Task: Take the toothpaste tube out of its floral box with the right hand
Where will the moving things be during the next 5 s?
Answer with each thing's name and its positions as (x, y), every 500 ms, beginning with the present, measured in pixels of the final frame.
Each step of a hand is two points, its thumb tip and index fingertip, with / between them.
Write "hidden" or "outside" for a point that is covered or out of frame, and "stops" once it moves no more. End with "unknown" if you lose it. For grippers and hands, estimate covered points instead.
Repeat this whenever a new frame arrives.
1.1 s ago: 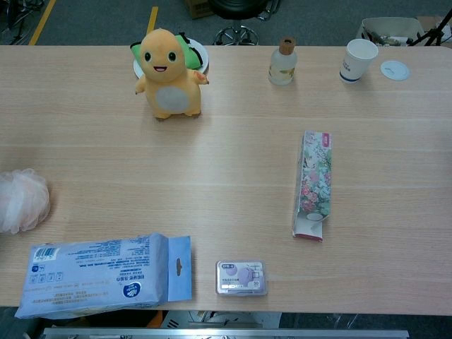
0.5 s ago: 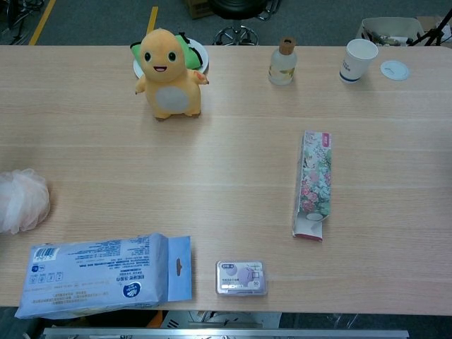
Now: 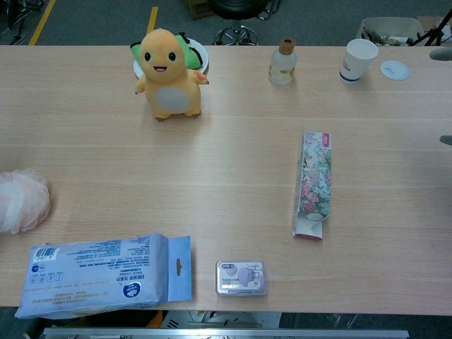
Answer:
floral toothpaste box: (314, 182) (314, 182) (314, 182) (312, 181) (308, 179) (307, 179) (304, 177) (301, 179) (306, 180) (315, 170) (343, 152)
floral toothpaste tube: (316, 184) (316, 184) (316, 184) (315, 183) (310, 182) (309, 181) (306, 180) (303, 181) (306, 182) (314, 172) (341, 155)
right robot hand: (441, 139)/(431, 54) (407, 148)/(385, 76) (369, 165)/(334, 110) (342, 170)/(303, 138) (323, 180)/(287, 159) (321, 183)/(287, 162) (316, 182)/(285, 163) (313, 184)/(283, 168) (317, 182)/(293, 170) (325, 177)/(300, 160) (352, 165)/(326, 140)

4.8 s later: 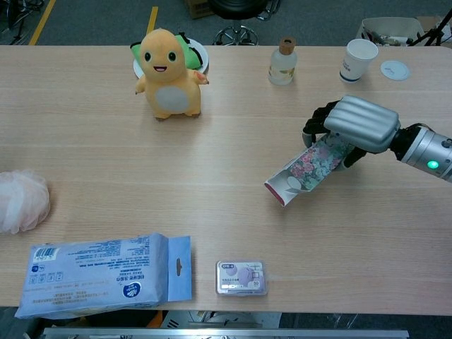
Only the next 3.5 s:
floral toothpaste box: (326, 157) (369, 146) (405, 134) (427, 128) (436, 111) (426, 95) (396, 127) (388, 136)
floral toothpaste tube: (325, 159) (366, 148) (401, 137) (421, 131) (356, 161) (322, 169) (316, 171) (316, 171)
right robot hand: (335, 168)/(309, 146) (378, 161)/(353, 131) (416, 150)/(394, 117) (446, 137)/(429, 107) (451, 118)/(447, 87) (451, 101)/(436, 70) (431, 103)/(389, 34) (430, 108)/(410, 12)

